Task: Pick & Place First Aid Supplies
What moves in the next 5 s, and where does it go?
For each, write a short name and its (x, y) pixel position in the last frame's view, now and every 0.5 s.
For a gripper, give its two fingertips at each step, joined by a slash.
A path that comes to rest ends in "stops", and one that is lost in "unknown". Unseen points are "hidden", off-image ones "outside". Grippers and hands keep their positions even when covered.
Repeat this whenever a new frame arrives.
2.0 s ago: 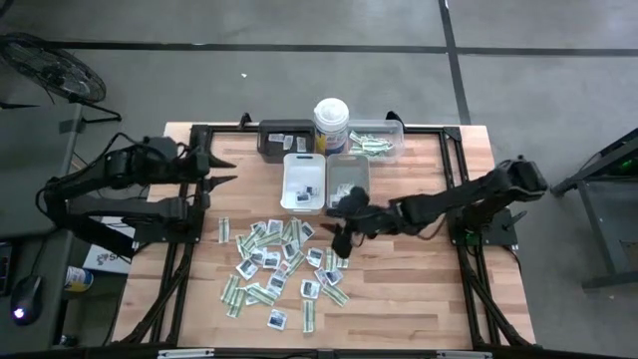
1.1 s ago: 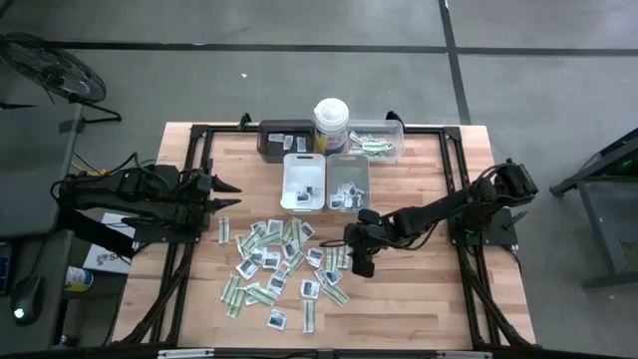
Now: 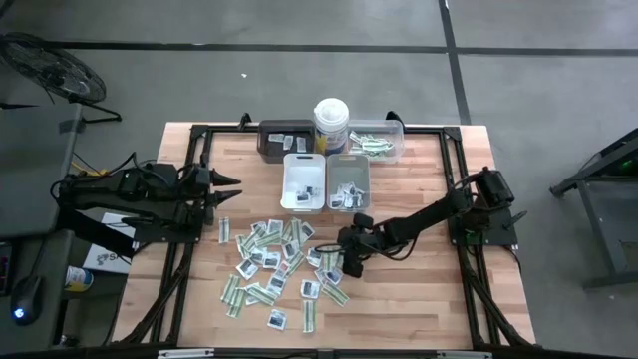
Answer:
green wrapped bandage: (341, 256) (341, 248) (341, 239) (341, 230) (360, 189) (362, 170) (364, 150) stops
robot's right gripper: (345, 254)/(348, 242) (348, 251)/(350, 246) (346, 250)/(346, 250) (345, 228)/(345, 228) (374, 182)/(374, 182) (391, 150)/(391, 150) (385, 137)/(385, 137) (370, 132)/(370, 132) (367, 133)/(370, 134) stops

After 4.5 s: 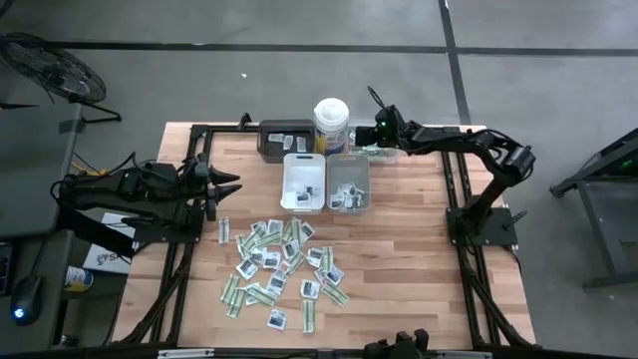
robot's left gripper: (240, 177)/(242, 185) (240, 178)/(242, 185) (241, 182)/(243, 190) (242, 192)/(242, 200) (242, 198)/(241, 207) stops
robot's right gripper: (363, 135)/(370, 136) (363, 134)/(370, 133) (357, 148)/(362, 145) (344, 200)/(347, 194) (342, 232)/(347, 228) (323, 271)/(324, 263) (328, 277)/(326, 268) (332, 275)/(331, 266) (332, 271)/(330, 262) stops

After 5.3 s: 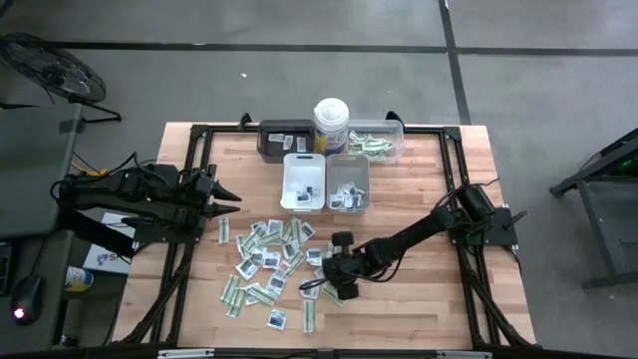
green wrapped bandage: (328, 256) (320, 248) hidden hidden hidden (361, 142) stops
robot's left gripper: (242, 200)/(240, 209) (242, 200)/(240, 209) (242, 200)/(240, 209) (242, 198)/(241, 206) (242, 196)/(241, 204) (242, 189)/(242, 198) (241, 184)/(242, 193) (240, 177)/(242, 185) stops
robot's right gripper: (331, 267)/(331, 267) (322, 257)/(322, 257) (337, 223)/(337, 223) (358, 194)/(358, 194) (370, 161)/(370, 161) (379, 153)/(379, 153) (381, 147)/(381, 147) (369, 145)/(369, 145) (365, 147)/(365, 147) (364, 149)/(364, 140) (371, 141)/(380, 134)

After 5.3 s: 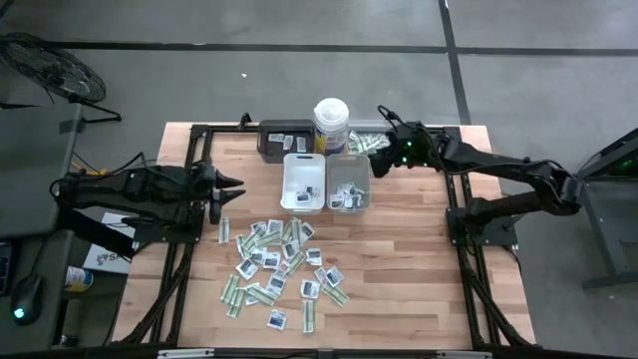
green wrapped bandage: (335, 294) (335, 294) (335, 294) (335, 294) (335, 294) (336, 290) (336, 285) (339, 276) (347, 252) (354, 233) hidden
robot's left gripper: (244, 184)/(246, 191) (251, 200)/(251, 208) (251, 204)/(250, 212) stops
robot's right gripper: (368, 156)/(375, 152) (359, 204)/(364, 197) (356, 275)/(354, 262) (342, 301)/(334, 290) (349, 304)/(340, 295) (348, 308)/(339, 299) (350, 305)/(346, 299) (348, 306)/(348, 306) (347, 283)/(347, 283) (354, 228)/(354, 228) (361, 175)/(361, 175)

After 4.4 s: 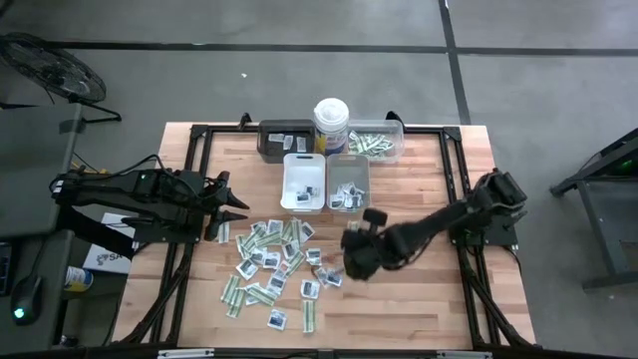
green wrapped bandage: (354, 233) hidden hidden hidden (375, 145) stops
robot's right gripper: (353, 238)/(353, 238) (359, 183)/(359, 183) (373, 151)/(373, 151) (373, 139)/(373, 139) (373, 140)/(373, 140) (364, 133)/(364, 133) (367, 137)/(365, 133) (370, 136)/(372, 128) (365, 166)/(368, 158) (351, 207)/(352, 198) (341, 254)/(341, 244)

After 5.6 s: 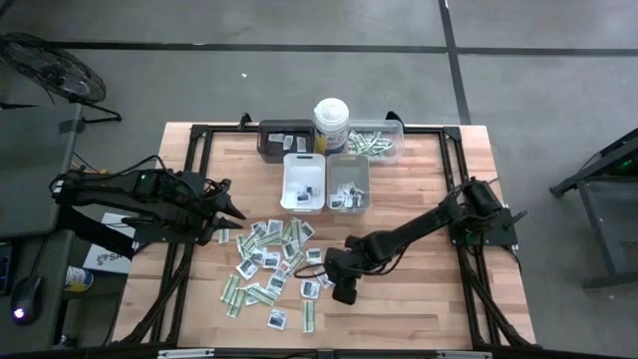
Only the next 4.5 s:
white and blue square packet: (334, 277) hidden hidden (332, 277) (332, 277) (329, 275) (324, 259) (315, 231) (311, 211) (311, 211)
robot's left gripper: (245, 219)/(243, 227) (245, 220)/(242, 228) (245, 220)/(242, 228) (245, 220)/(242, 228) (245, 218)/(243, 226) (245, 218)/(243, 226) (247, 216)/(245, 225) (262, 200)/(262, 209) (292, 204)/(293, 212) (305, 205)/(305, 213)
robot's right gripper: (339, 282)/(341, 273) (338, 274)/(345, 269) (335, 280)/(342, 278) (333, 280)/(340, 278) (333, 281)/(339, 280) (337, 279)/(338, 279) (331, 263)/(331, 263) (323, 232)/(323, 232) (320, 211)/(320, 211) (321, 211)/(321, 211)

